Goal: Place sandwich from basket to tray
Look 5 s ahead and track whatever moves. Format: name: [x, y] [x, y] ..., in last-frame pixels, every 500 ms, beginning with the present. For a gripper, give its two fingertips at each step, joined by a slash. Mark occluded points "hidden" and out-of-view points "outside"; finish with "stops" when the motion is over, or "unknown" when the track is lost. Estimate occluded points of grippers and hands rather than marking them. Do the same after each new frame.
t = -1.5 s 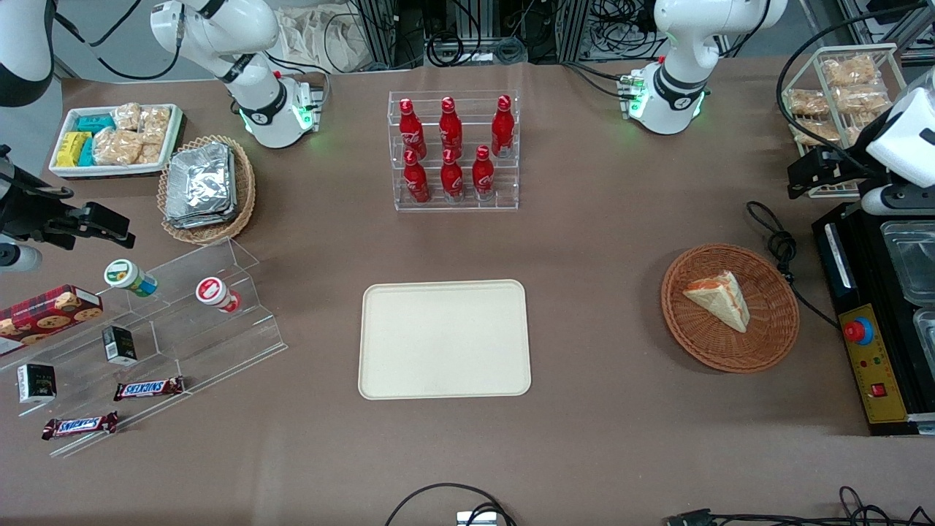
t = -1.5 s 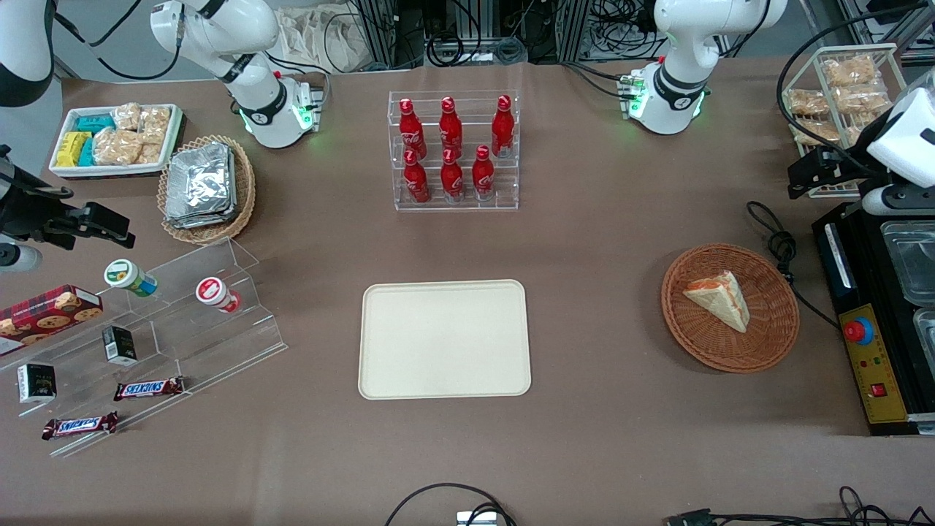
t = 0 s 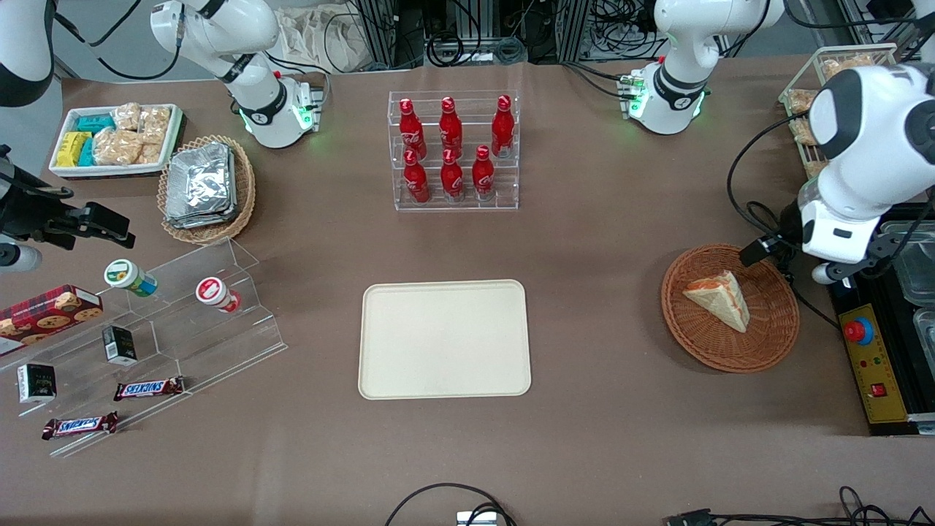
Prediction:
triangular sandwich: [719, 300] [719, 300] [719, 300] [719, 300] [719, 300] [715, 301] [711, 302] [692, 304] [650, 308] [600, 315] [541, 335]
gripper: [745, 262]/[785, 240] [738, 273]/[769, 247] [731, 294]/[755, 264] [721, 305]/[742, 276] [712, 306]/[730, 278] [710, 299]/[718, 287] [712, 291]/[717, 287] [689, 288]/[697, 285] [647, 290]/[656, 288] [599, 295]/[609, 294] [528, 313]/[537, 312]

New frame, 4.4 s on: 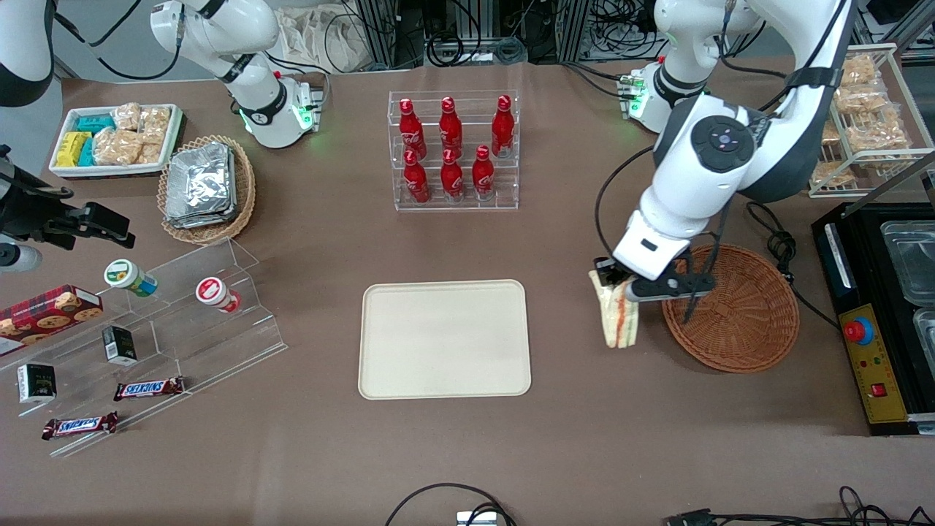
triangular sandwich: [615, 310] [551, 331] [513, 342] [494, 333] stops
gripper: [611, 291]/[621, 290] [543, 307]/[552, 307] [509, 321]/[518, 320] [491, 317]/[499, 317] [489, 316]/[501, 317] [473, 322]/[510, 316] [495, 342]/[536, 327] [577, 359]/[620, 334] [655, 345]/[704, 322] [708, 320]/[763, 301] [751, 287]/[813, 278]

